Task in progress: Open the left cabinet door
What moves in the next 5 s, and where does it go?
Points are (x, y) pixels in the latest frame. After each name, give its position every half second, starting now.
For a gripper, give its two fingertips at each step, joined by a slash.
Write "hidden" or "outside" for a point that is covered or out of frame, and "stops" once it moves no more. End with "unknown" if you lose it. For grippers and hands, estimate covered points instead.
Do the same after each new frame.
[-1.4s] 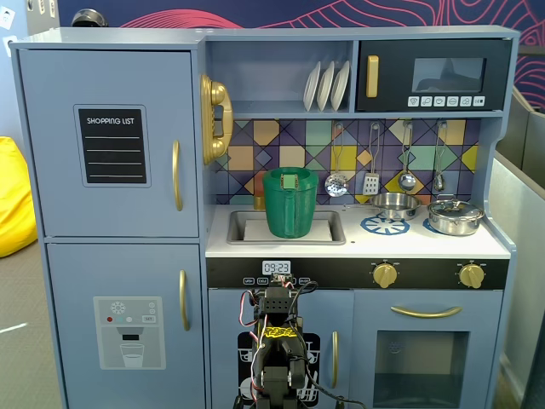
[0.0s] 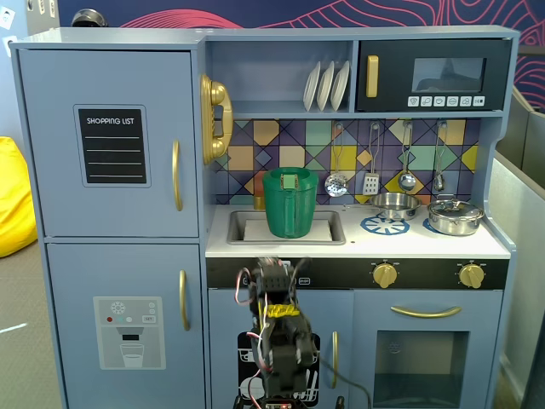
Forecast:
blue cabinet door with shopping list: (113, 145) (113, 145) (113, 145) (113, 145) (113, 145) (111, 147) (106, 150) (105, 152) (105, 152) (105, 153) (90, 158)
gripper: (281, 345)/(280, 345) (246, 267)/(246, 267) (224, 217)/(224, 218) (194, 190)/(190, 192) (185, 183)/(176, 186) (180, 180)/(172, 183) (146, 189)/(139, 194) (173, 189)/(165, 194) (207, 189)/(201, 192) (194, 198)/(186, 202) (155, 193)/(146, 200)

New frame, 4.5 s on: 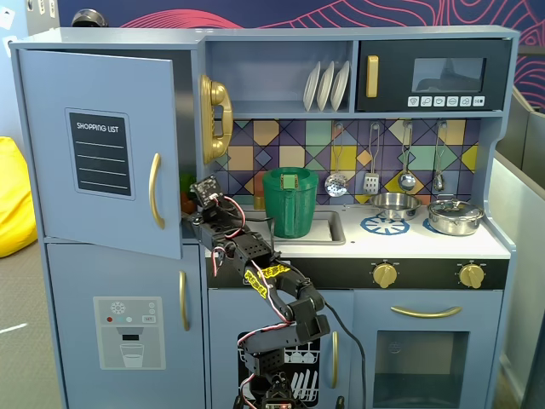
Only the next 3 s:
blue cabinet door with shopping list: (105, 153) (90, 158) (77, 162) stops
gripper: (194, 198)/(186, 202) (155, 193)/(146, 200) (126, 200)/(118, 209) (218, 208)/(210, 211) (280, 329)/(272, 328) (286, 365)/(279, 363) (290, 364)/(289, 364)

